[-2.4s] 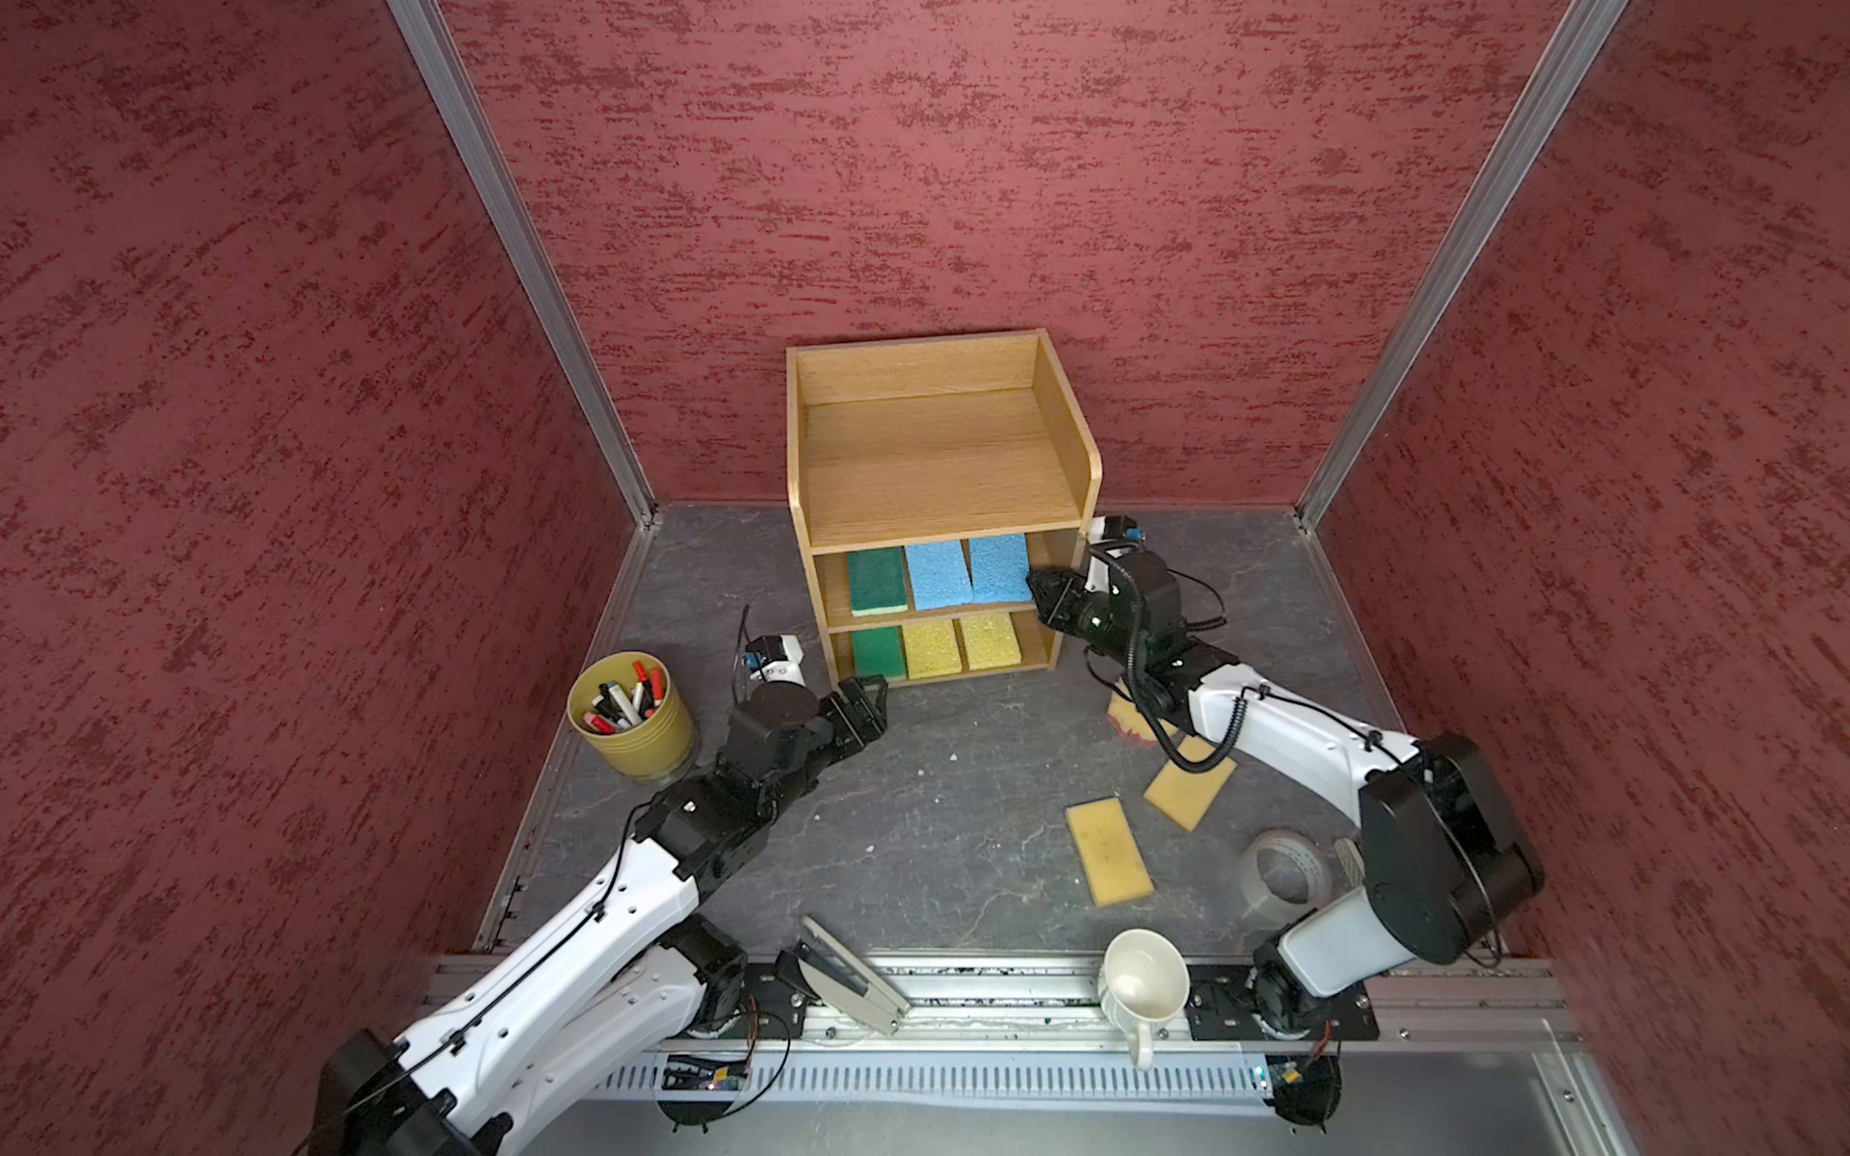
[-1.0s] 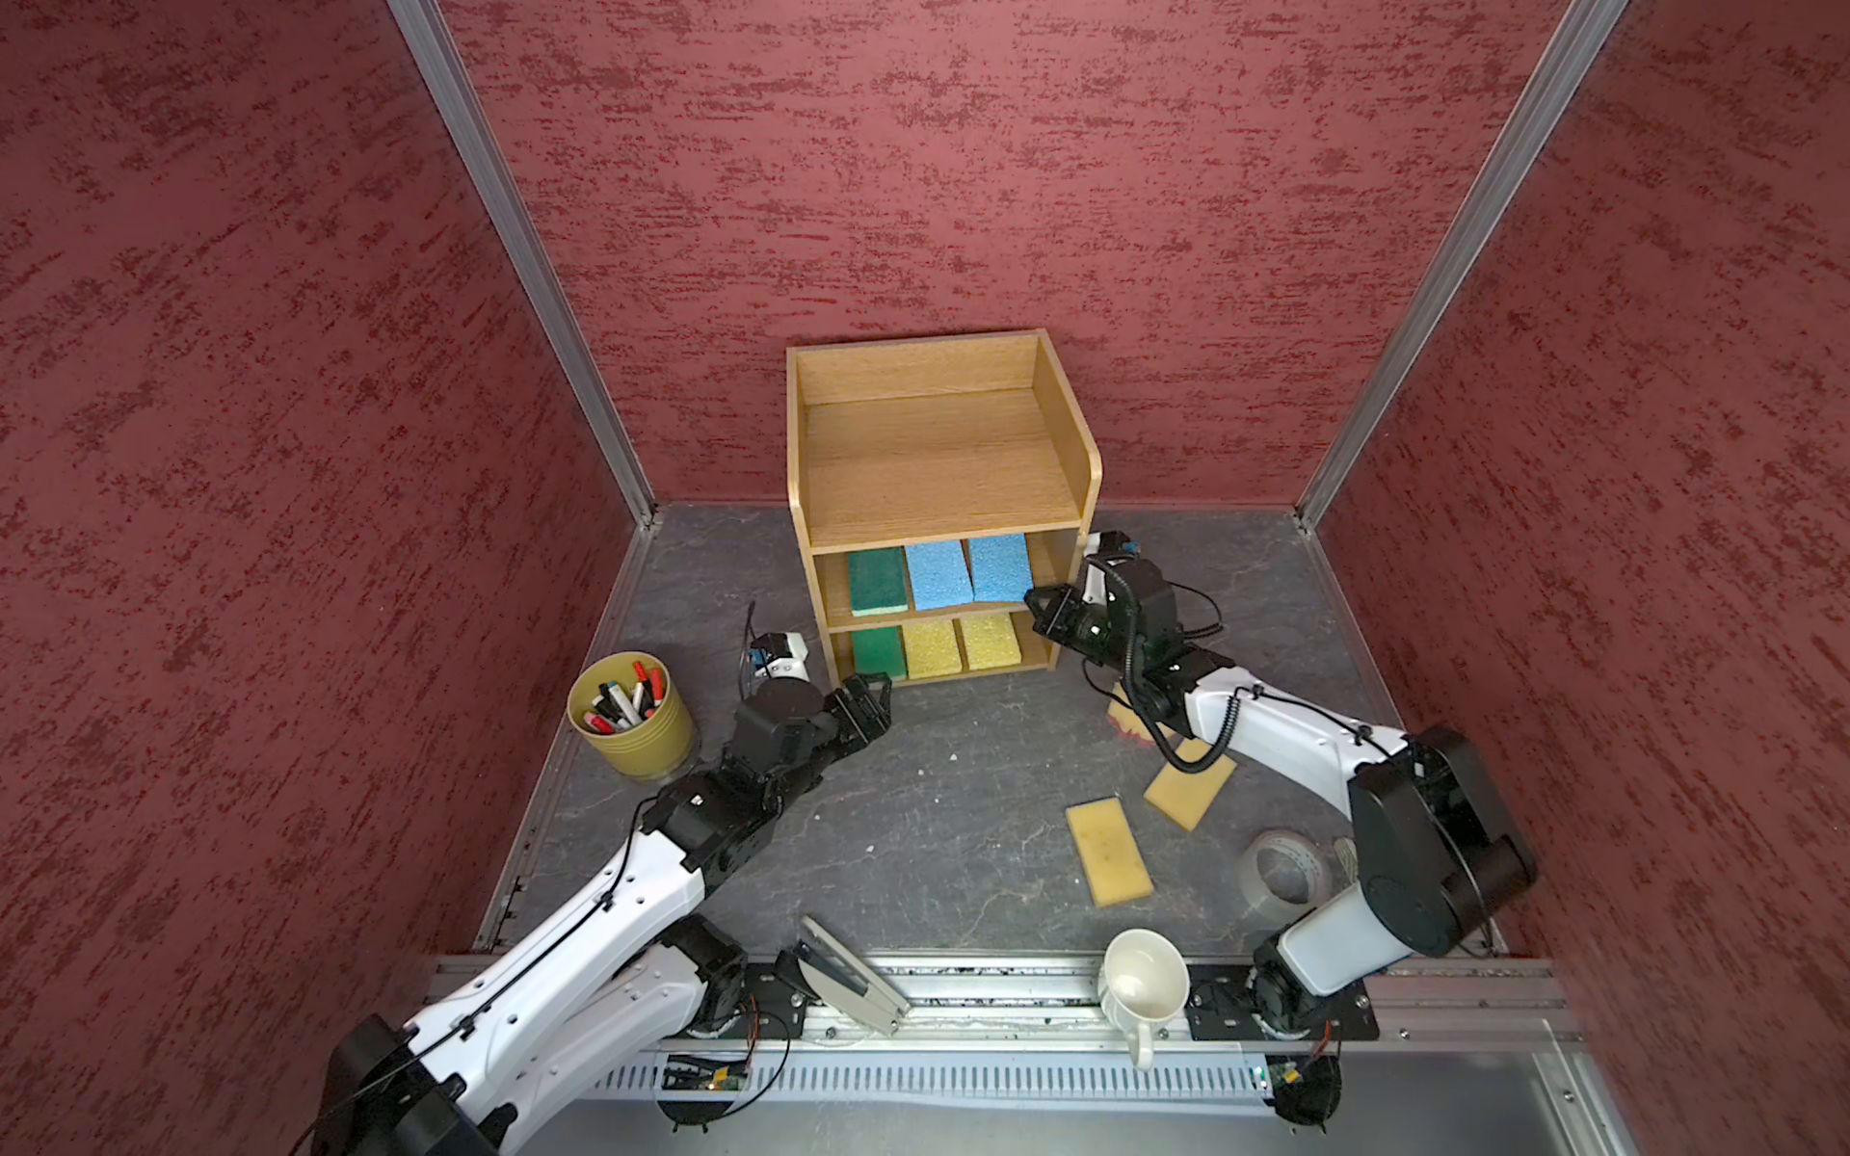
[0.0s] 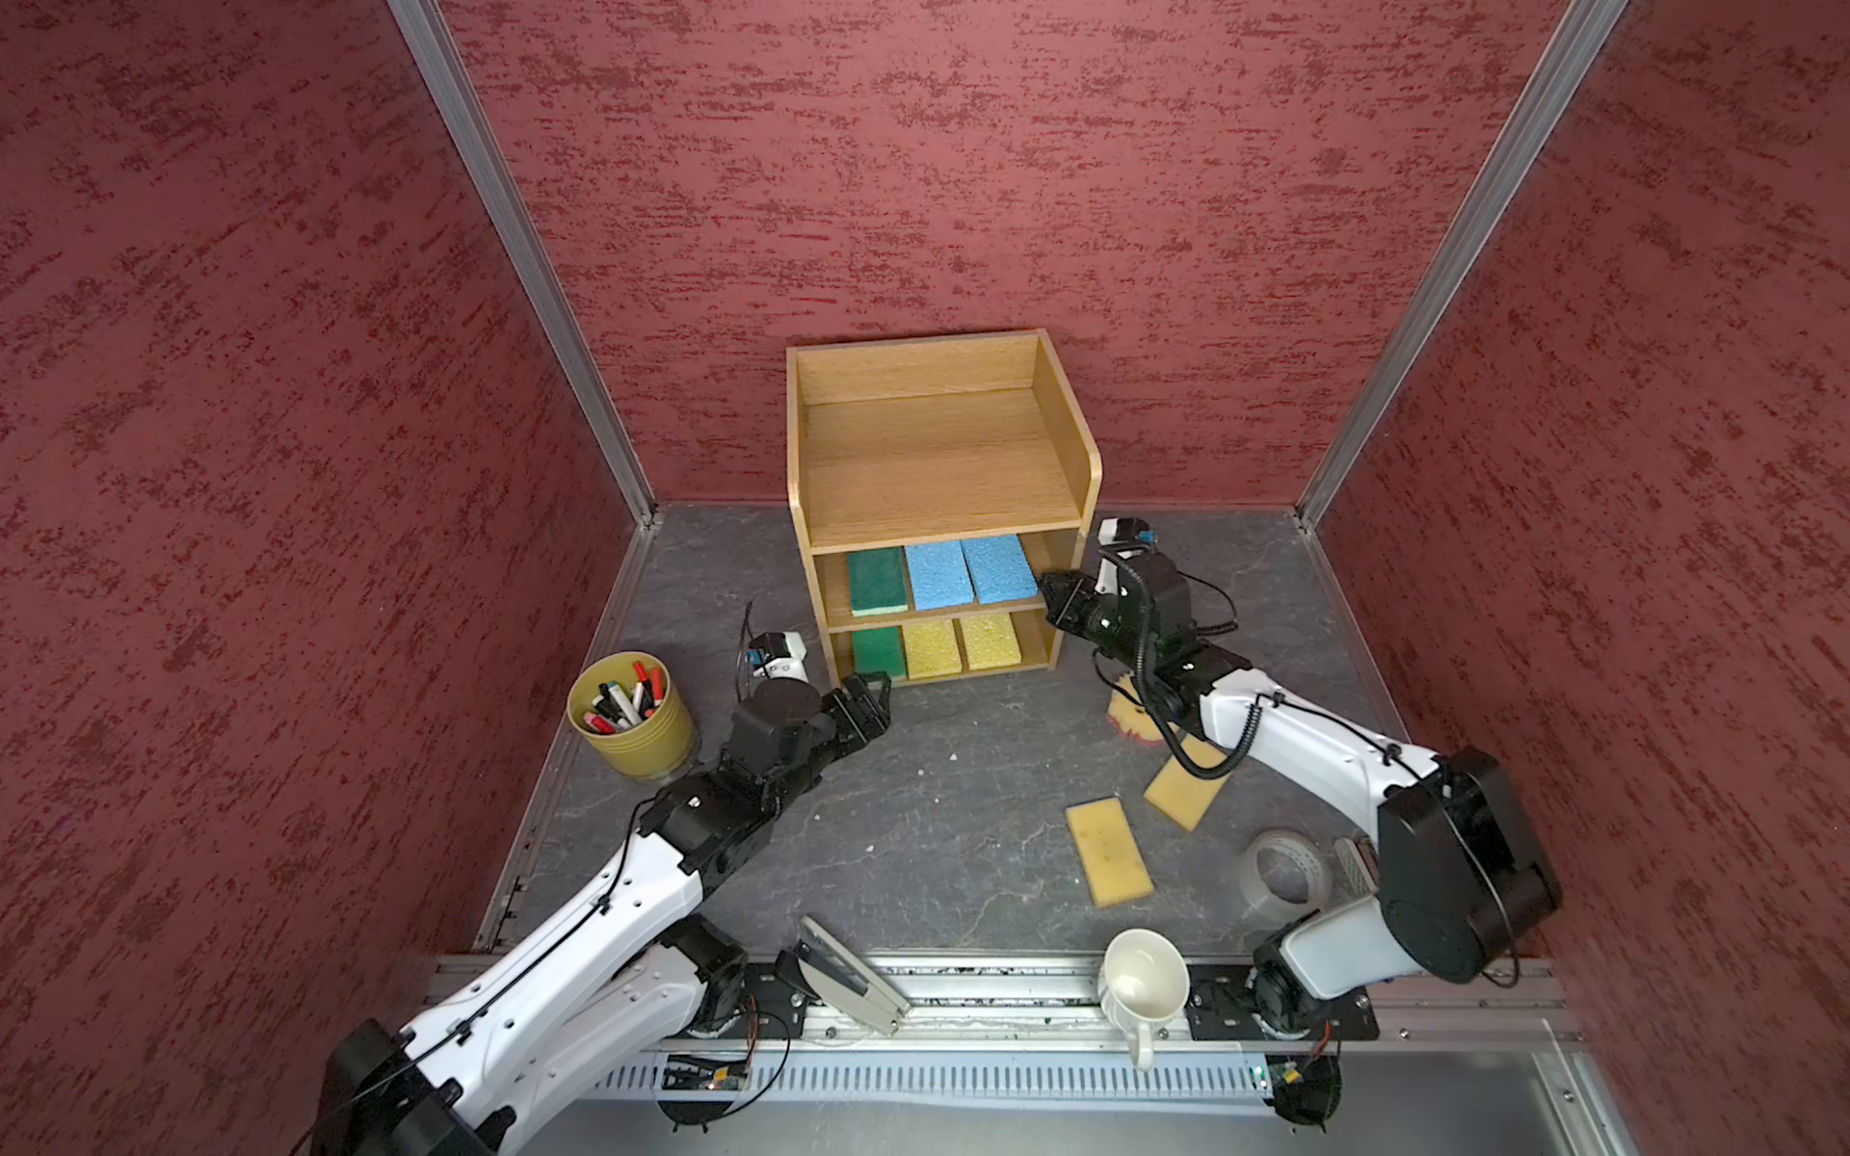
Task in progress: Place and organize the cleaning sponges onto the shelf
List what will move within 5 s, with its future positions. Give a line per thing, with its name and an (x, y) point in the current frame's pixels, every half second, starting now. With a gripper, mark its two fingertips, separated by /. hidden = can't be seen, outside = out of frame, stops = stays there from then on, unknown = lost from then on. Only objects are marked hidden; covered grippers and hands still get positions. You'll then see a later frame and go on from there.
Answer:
robot's right gripper: (1040, 578)/(1045, 581) (1028, 573)/(1043, 579) (1025, 578)/(1035, 582) (1025, 581)/(1035, 585) (978, 586)/(986, 588) (965, 592)/(973, 593) (972, 583)/(980, 585) (1040, 559)/(1051, 562) (1025, 575)/(1037, 579) (1019, 575)/(1026, 578) (994, 593)/(997, 594)

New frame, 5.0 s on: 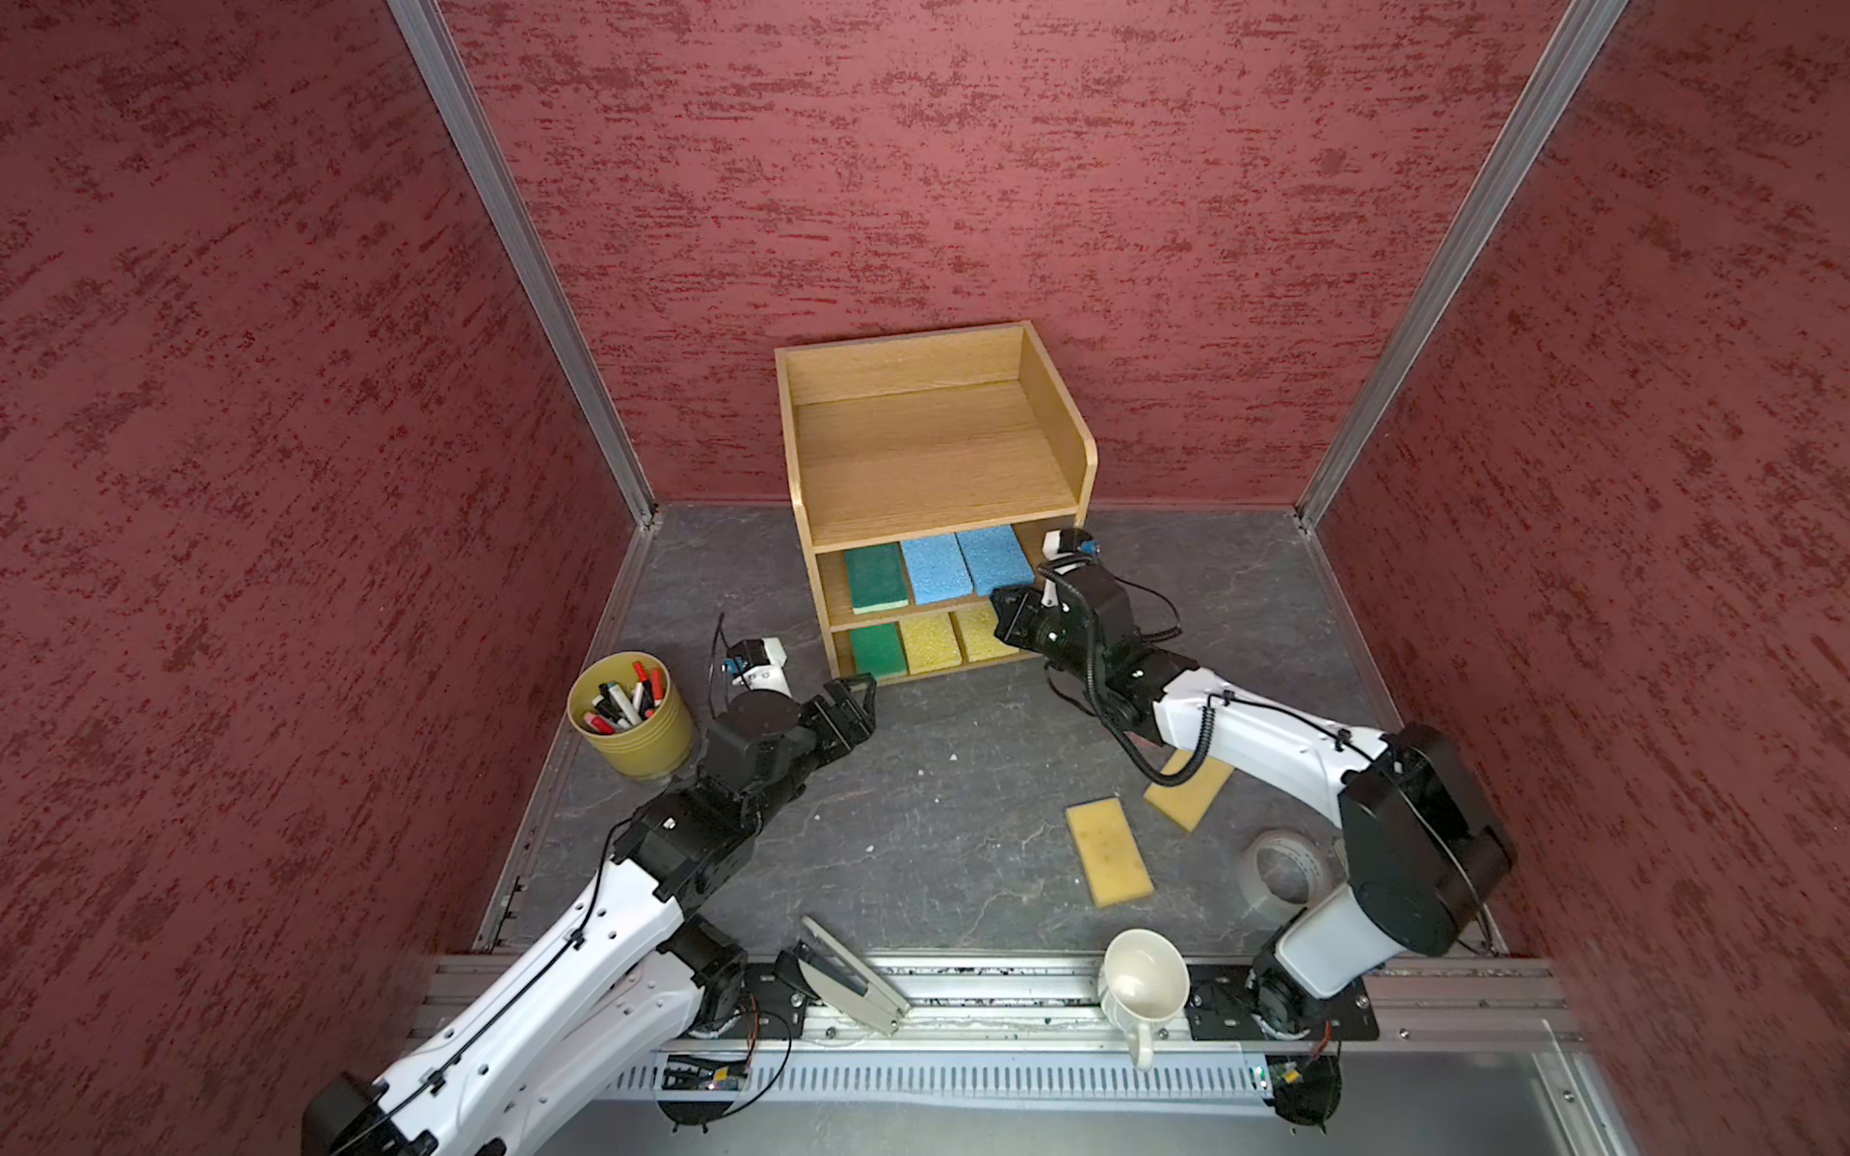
yellow-orange rectangular sponge: (1107, 850) (1107, 850) (1107, 850) (1107, 850) (1107, 850) (1107, 850) (1107, 850) (1105, 849) (1075, 833) (1034, 754) (983, 671)
robot's left gripper: (822, 705)/(871, 679) (822, 705)/(871, 679) (821, 705)/(869, 679) (818, 705)/(867, 679) (816, 705)/(865, 678) (816, 705)/(865, 679) (814, 713)/(863, 686) (844, 719)/(895, 699) (816, 705)/(872, 682) (793, 695)/(852, 673) (776, 676)/(835, 655)
robot's right gripper: (994, 593)/(997, 594) (987, 604)/(988, 605) (983, 601)/(983, 601) (979, 589)/(979, 589) (977, 592)/(978, 592) (987, 594)/(988, 594) (1073, 660)/(1084, 662) (1105, 817)/(1147, 823) (1087, 834)/(1089, 834) (1047, 752)/(1047, 752) (1010, 562)/(1011, 562)

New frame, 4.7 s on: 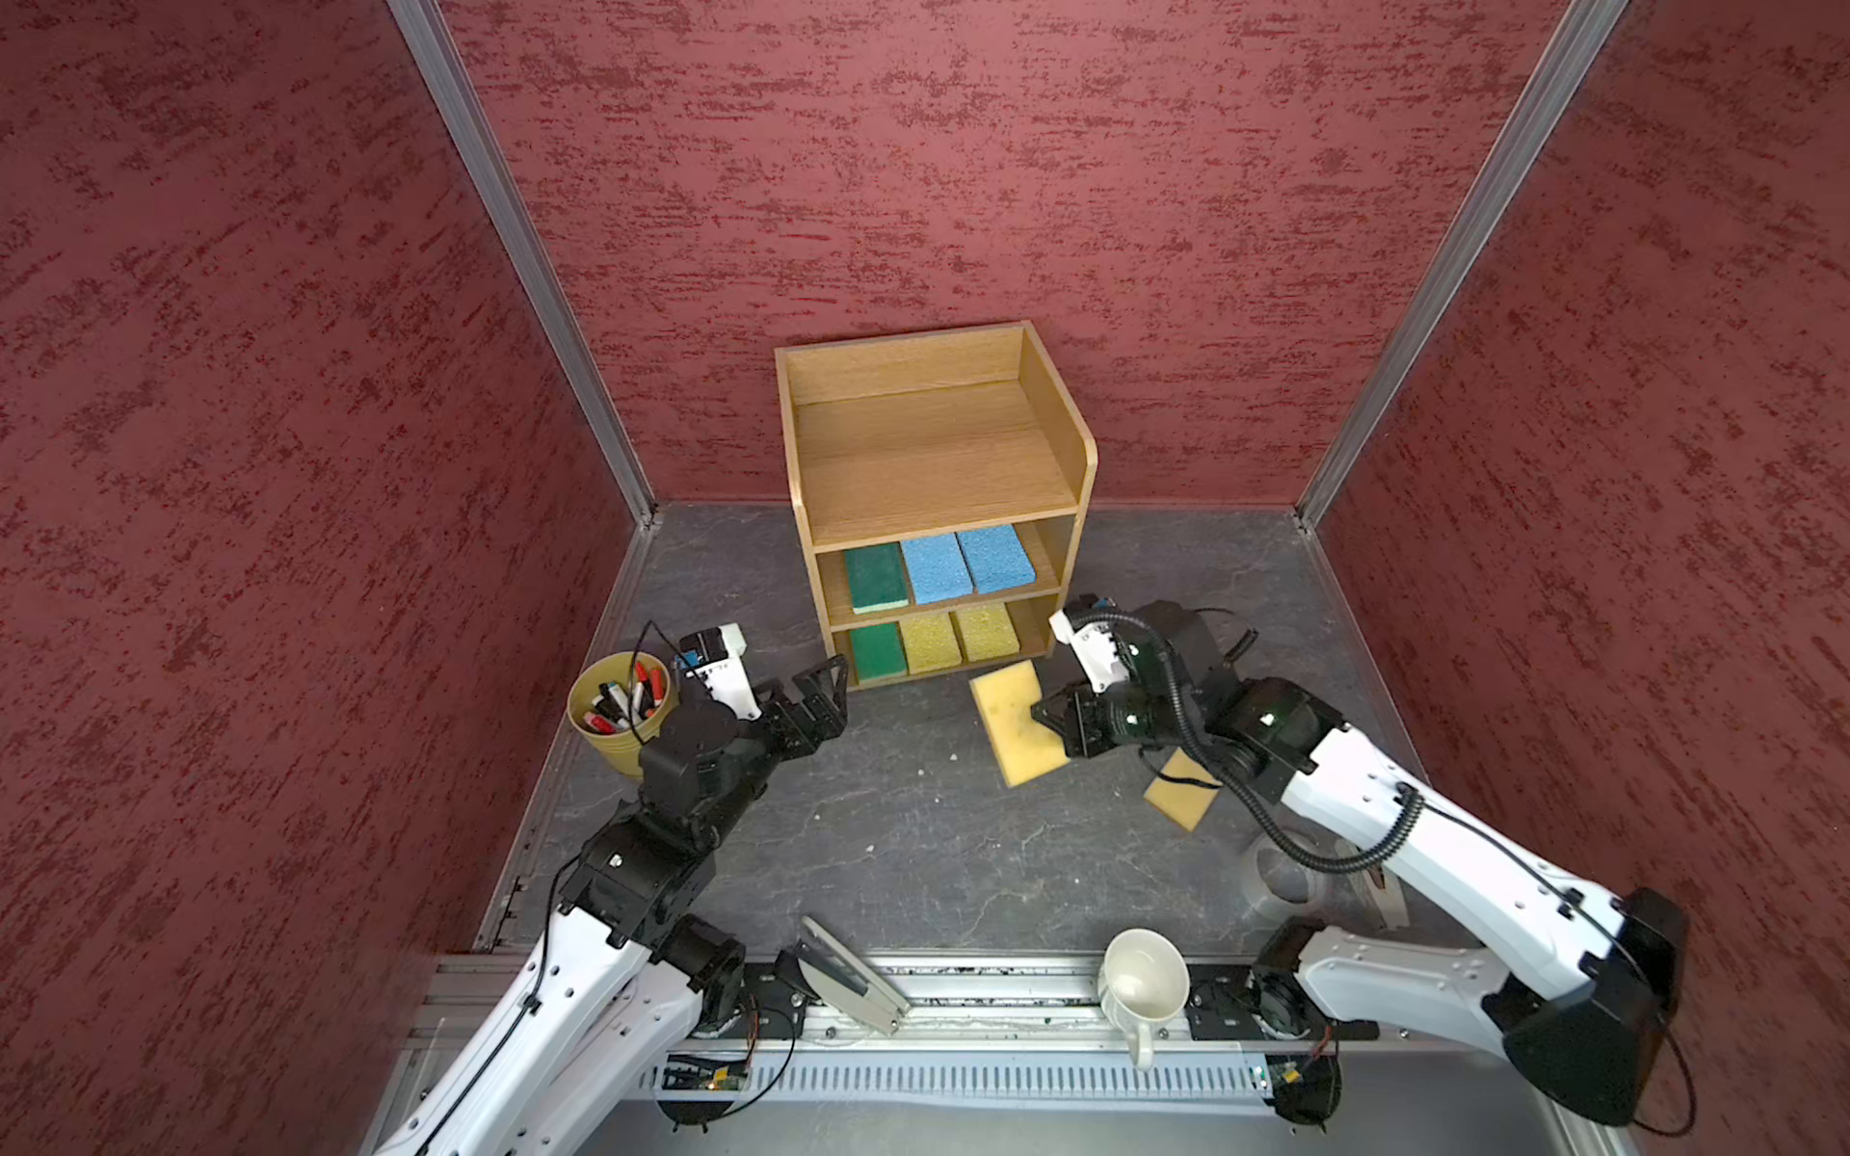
yellow-orange rectangular sponge: (1017, 722) (961, 637) (904, 551) (859, 484) stops
robot's right gripper: (1032, 713)/(1032, 713) (959, 478)/(959, 478) (883, 468)/(883, 468) (874, 472)/(891, 470) (876, 476)/(897, 474) (896, 511)/(897, 511) (868, 546)/(868, 546) (858, 540)/(858, 540) (863, 533)/(863, 533) (856, 526)/(856, 526) (870, 545)/(870, 545)

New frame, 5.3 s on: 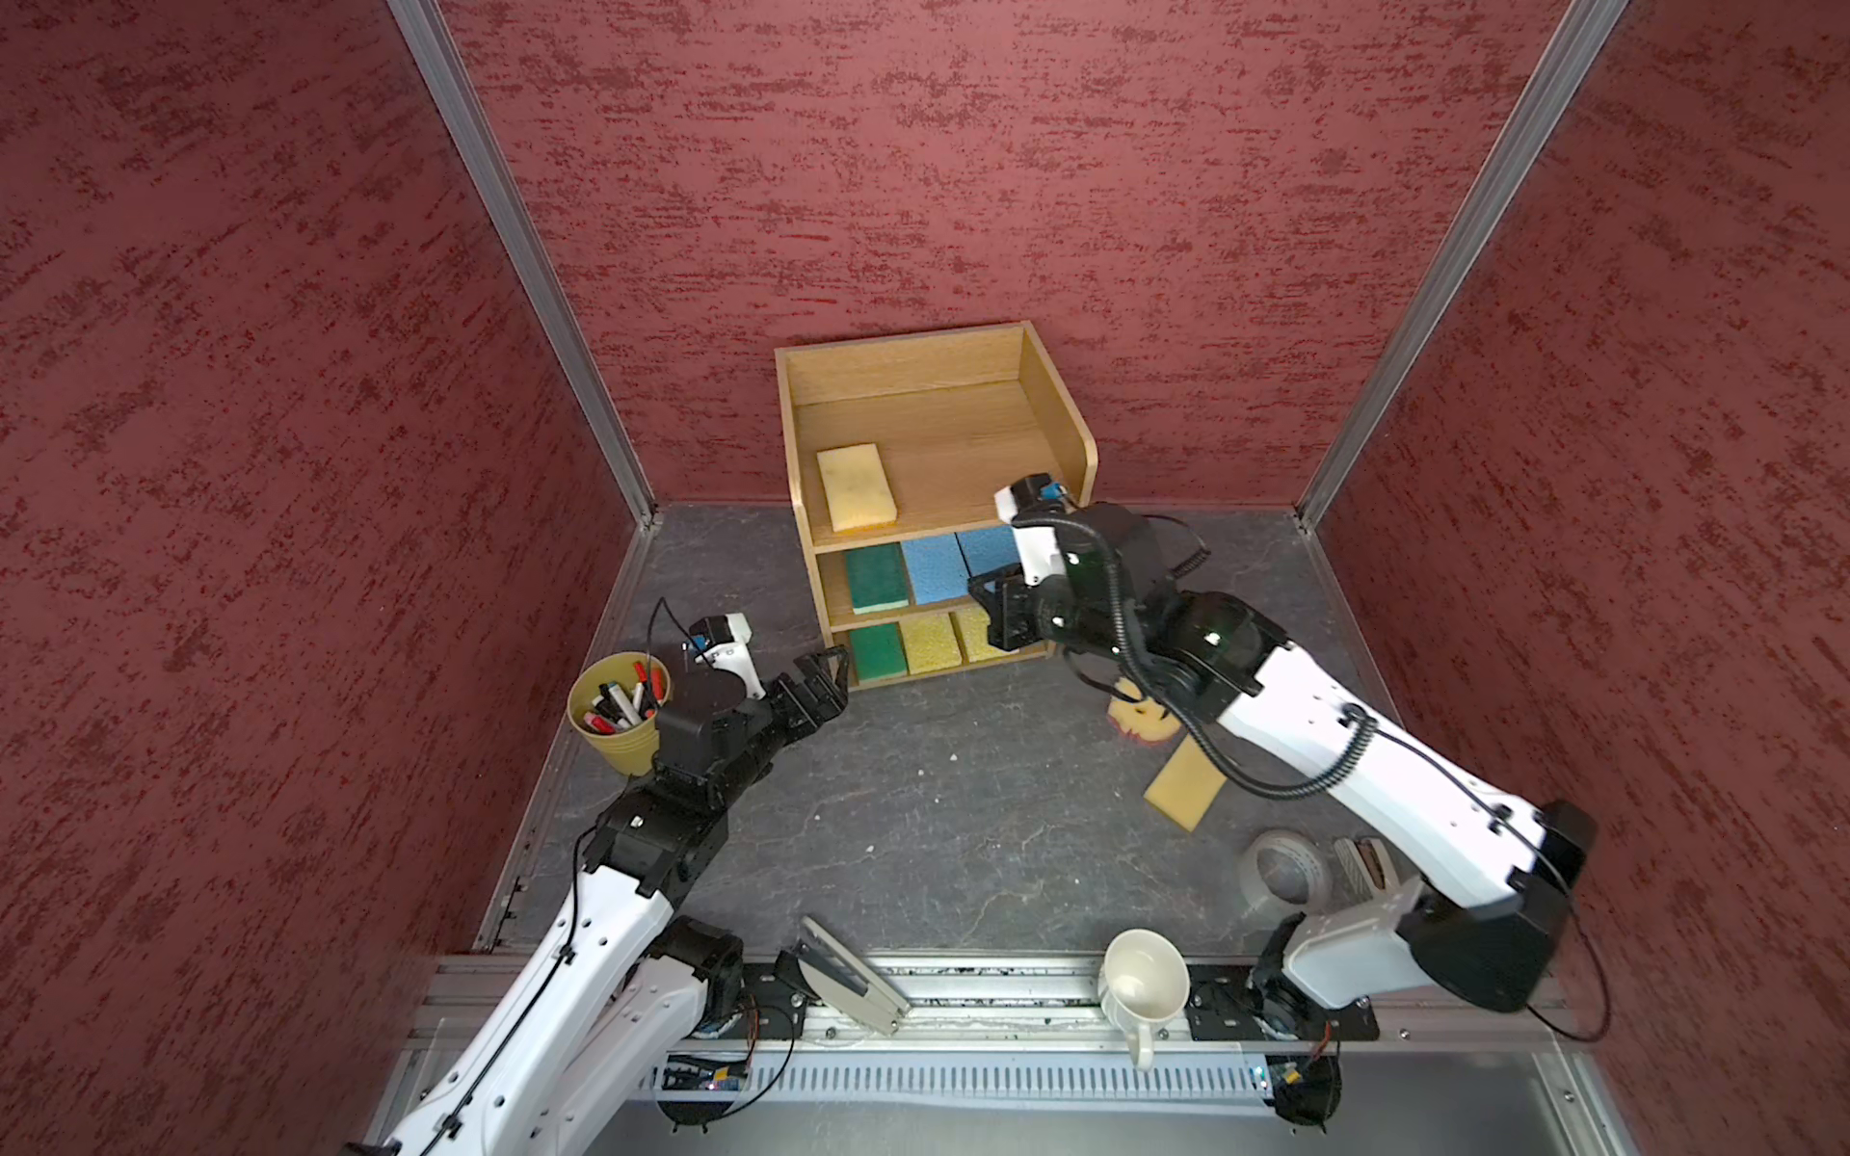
yellow-orange rectangular sponge: (1188, 783) (1188, 783) (1187, 782) (1185, 780) (1213, 702) (1081, 651) (1025, 644) (984, 644) (952, 640) (941, 633) (939, 576)
robot's left gripper: (790, 679)/(845, 651) (777, 661)/(832, 643) (801, 663)/(853, 649) (806, 666)/(857, 651) (828, 662)/(875, 647) (894, 648)/(941, 649) (944, 637)/(976, 646) (975, 633)/(981, 635) (949, 621)/(952, 623) (941, 614)/(943, 615) (893, 604)/(917, 613)
robot's right gripper: (971, 584)/(973, 584) (1164, 697)/(1191, 705) (1198, 743)/(1240, 771) (1204, 777)/(1215, 785) (1243, 702)/(1243, 702) (1102, 620)/(1102, 620) (1010, 632)/(1010, 632) (987, 628)/(994, 623) (982, 666)/(1009, 646) (971, 683)/(977, 673) (979, 631)/(979, 630)

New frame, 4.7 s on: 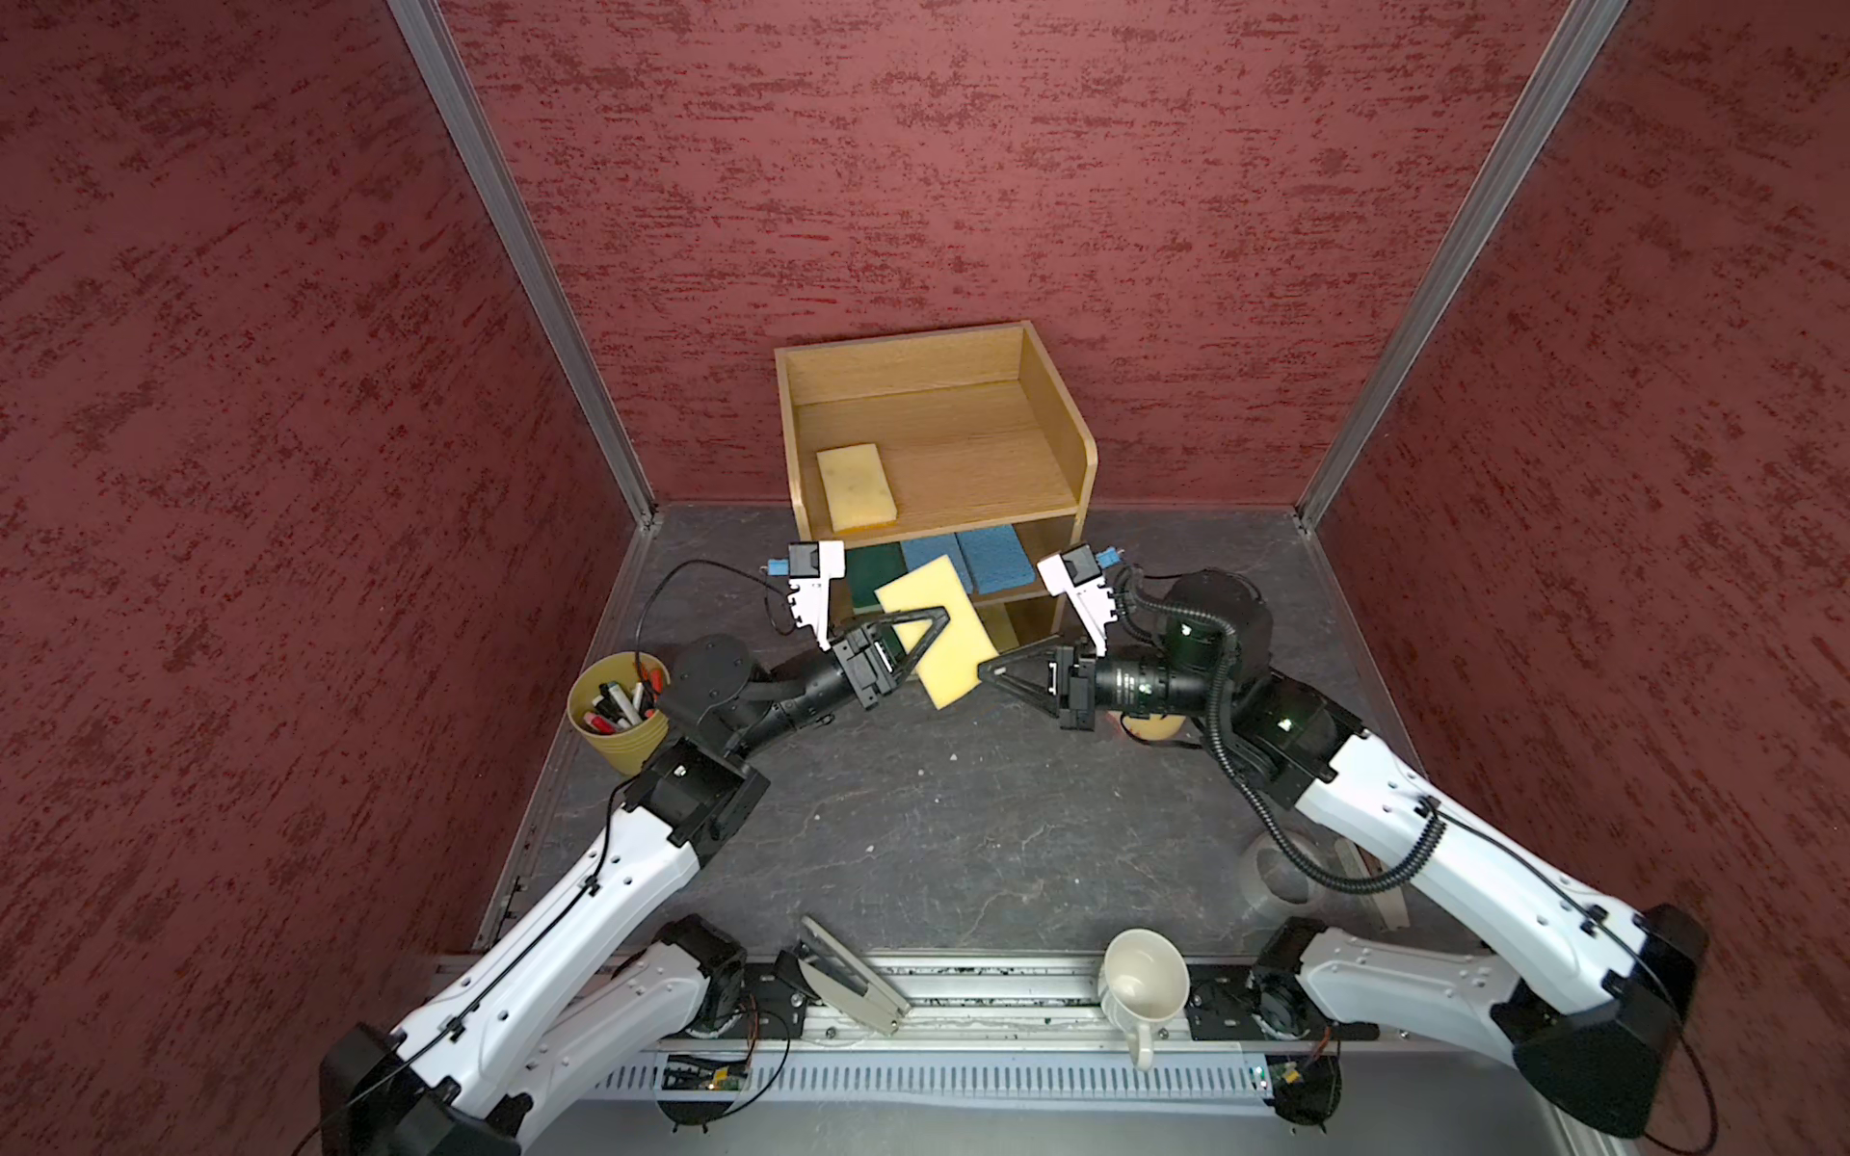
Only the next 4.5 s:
yellow-orange rectangular sponge: (936, 630) (938, 548) (933, 489) (927, 469) (931, 479) (953, 496) (942, 491) (942, 491) (938, 486) (932, 476)
robot's left gripper: (940, 612)/(944, 614) (817, 606)/(850, 620) (773, 644)/(822, 640) (781, 645)/(832, 639) stops
robot's right gripper: (977, 673)/(977, 672) (973, 558)/(974, 558) (959, 506)/(960, 507) (950, 502)/(956, 505) (946, 490)/(965, 503) (973, 514)/(994, 526) (955, 542)/(983, 554) (979, 555)/(979, 555) (956, 522)/(956, 522) (946, 518)/(946, 518)

